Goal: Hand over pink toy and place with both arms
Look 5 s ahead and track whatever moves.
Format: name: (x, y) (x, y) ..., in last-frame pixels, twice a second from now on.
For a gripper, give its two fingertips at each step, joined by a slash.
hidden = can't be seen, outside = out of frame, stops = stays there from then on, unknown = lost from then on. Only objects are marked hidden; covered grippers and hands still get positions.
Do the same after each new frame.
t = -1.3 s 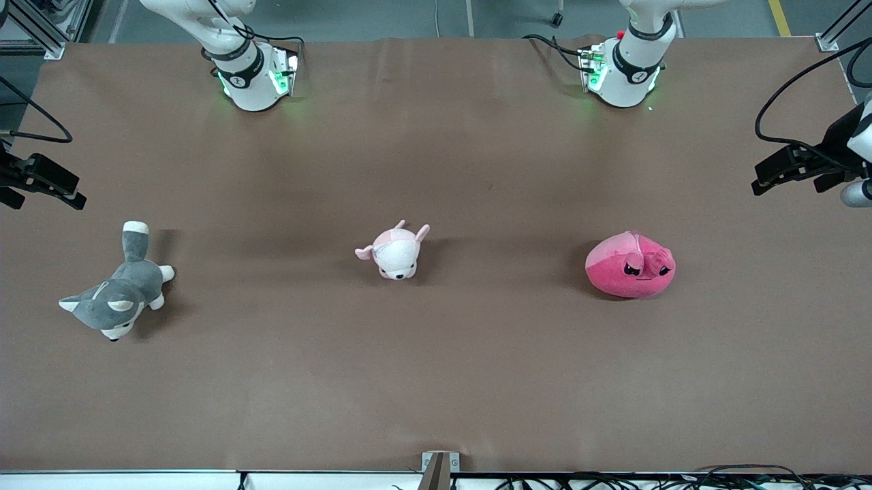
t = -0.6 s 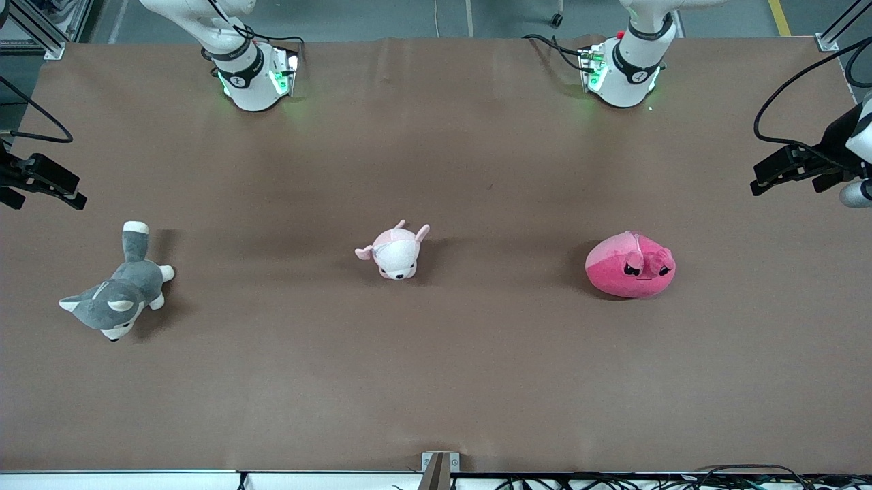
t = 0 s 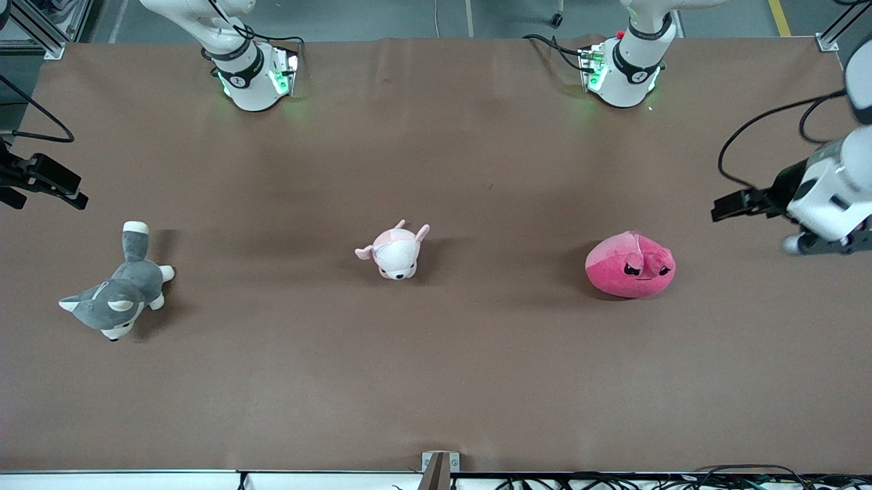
bright pink round plush toy: (629, 265) (629, 265) (629, 265) (628, 264) (598, 253) (566, 241) (474, 207) (378, 179) (353, 173) stops
robot's left gripper: (716, 216)/(766, 212) (677, 257)/(720, 253) (647, 271)/(685, 266) (650, 271)/(665, 268) (655, 265)/(660, 263) (624, 241)/(629, 240) (490, 186)/(495, 185) (372, 152)/(378, 152) (354, 157)/(359, 156) stops
robot's right gripper: (24, 203)/(82, 204) (24, 203)/(82, 204) (23, 203)/(81, 204) (24, 202)/(82, 203) (32, 200)/(88, 201) (37, 204)/(93, 202) (100, 198)/(135, 192) (177, 197)/(194, 187) (235, 179)/(255, 165) (277, 173)/(298, 158) (291, 168)/(313, 153)

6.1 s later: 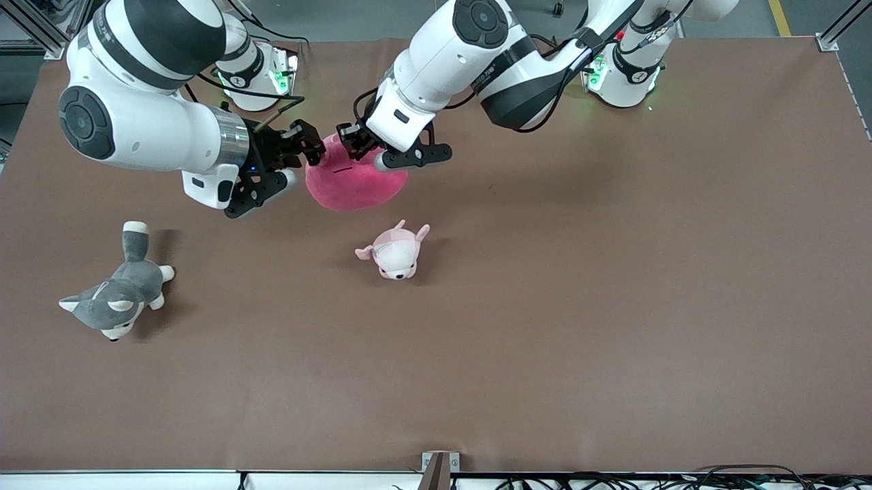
bright pink round plush toy: (354, 171) (356, 171) (344, 176) (291, 203) (243, 241) (234, 280) (237, 285) (241, 285) (246, 285) (237, 291) (237, 291)
robot's left gripper: (350, 155)/(355, 154) (350, 155)/(355, 155) (348, 158)/(359, 156) (375, 189)/(418, 181) (528, 229)/(569, 214) (702, 234)/(747, 228) (754, 196)/(804, 196) (781, 185)/(837, 186) (801, 198)/(862, 200) (794, 201)/(854, 204) (794, 201)/(853, 204)
robot's right gripper: (300, 160)/(322, 146) (309, 150)/(323, 142) (315, 144)/(319, 142) (295, 156)/(299, 154) (213, 222)/(217, 220) (215, 261)/(219, 260) (216, 264)/(219, 263) (219, 263)/(222, 262) (218, 264)/(222, 263) (168, 273)/(198, 269) (83, 233)/(137, 234)

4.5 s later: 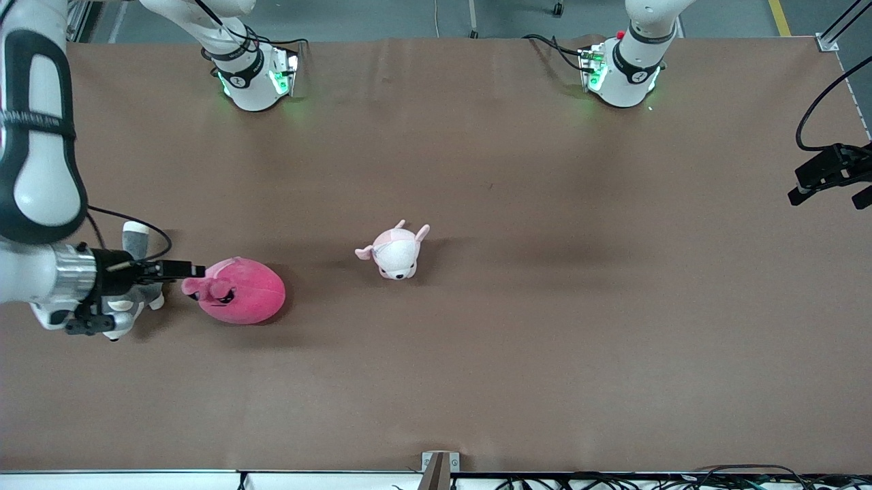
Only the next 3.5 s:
robot's right gripper: (175, 274)/(202, 270) (88, 234)/(141, 235) (38, 232)/(97, 236) (5, 221)/(66, 226) (15, 207)/(74, 212) stops

